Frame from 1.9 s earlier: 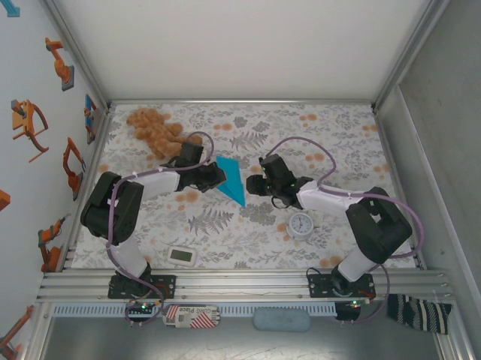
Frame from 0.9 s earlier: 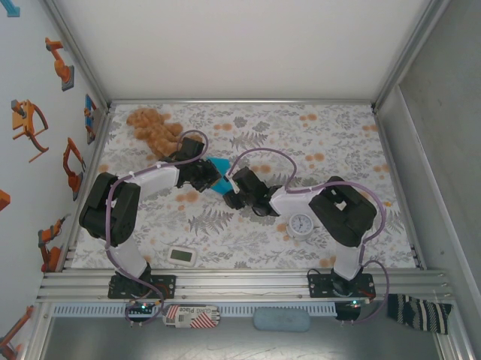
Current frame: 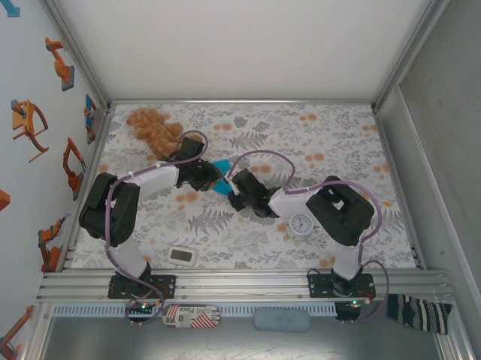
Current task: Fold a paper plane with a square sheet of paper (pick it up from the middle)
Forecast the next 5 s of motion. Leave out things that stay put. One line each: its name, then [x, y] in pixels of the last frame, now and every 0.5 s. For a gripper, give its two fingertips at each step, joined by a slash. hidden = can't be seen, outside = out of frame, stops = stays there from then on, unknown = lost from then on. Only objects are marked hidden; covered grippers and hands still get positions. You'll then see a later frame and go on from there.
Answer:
robot's left gripper: [216, 182]/[221, 178] [200, 176]/[209, 168] [211, 183]/[220, 176] [221, 187]/[228, 182] [225, 182]/[232, 178] [225, 183]/[233, 179] stops

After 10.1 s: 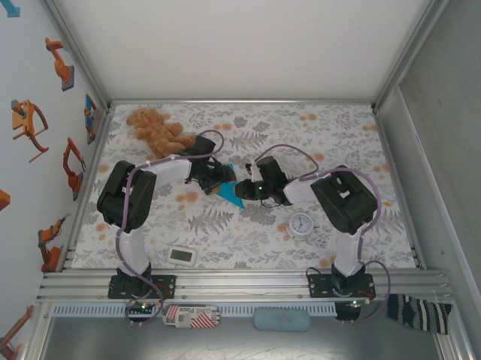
robot's left gripper: [220, 191]/[233, 184] [220, 190]/[233, 183] [214, 185]/[229, 178] [217, 187]/[227, 181] [227, 184]/[231, 181] stops

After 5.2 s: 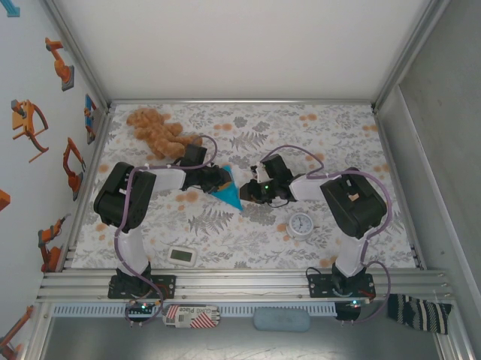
robot's left gripper: [229, 184]/[232, 182] [229, 184]/[233, 181] [229, 184]/[233, 182] [229, 185]/[233, 182] [229, 184]/[233, 182] [228, 180]/[233, 176] [219, 189]/[226, 184] stops

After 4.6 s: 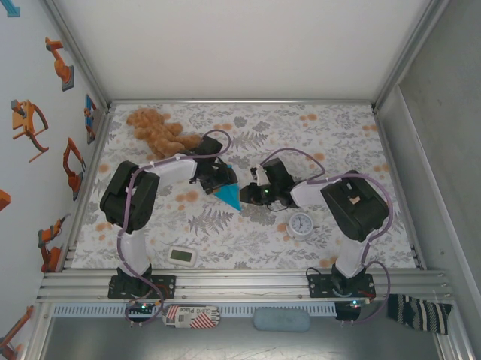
robot's left gripper: [219, 190]/[233, 185] [219, 191]/[234, 186] [219, 191]/[234, 186] [219, 191]/[234, 186] [219, 191]/[234, 186] [220, 188]/[236, 184] [216, 180]/[230, 175] [229, 177]/[234, 175] [230, 180]/[234, 178] [228, 180]/[231, 178] [226, 182]/[229, 180]

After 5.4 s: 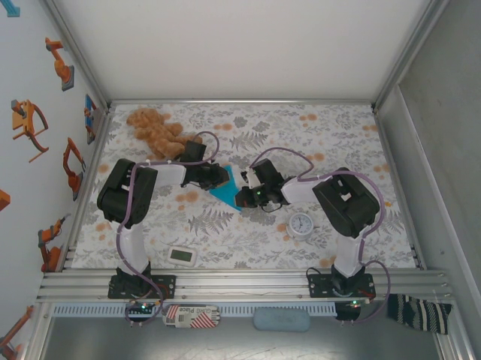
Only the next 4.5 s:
blue folded paper: [225, 187] [225, 187] [225, 187] [225, 187] [225, 187] [225, 187] [225, 187] [225, 187] [227, 190] [230, 196]
robot's right gripper: [235, 203]/[235, 203] [233, 194]/[233, 194] [233, 198]/[233, 198] [234, 203]/[235, 203] [235, 206]/[235, 206] [241, 215]/[241, 215] [236, 197]/[237, 197] [232, 200]/[232, 200] [238, 209]/[239, 209] [240, 211]/[240, 211]

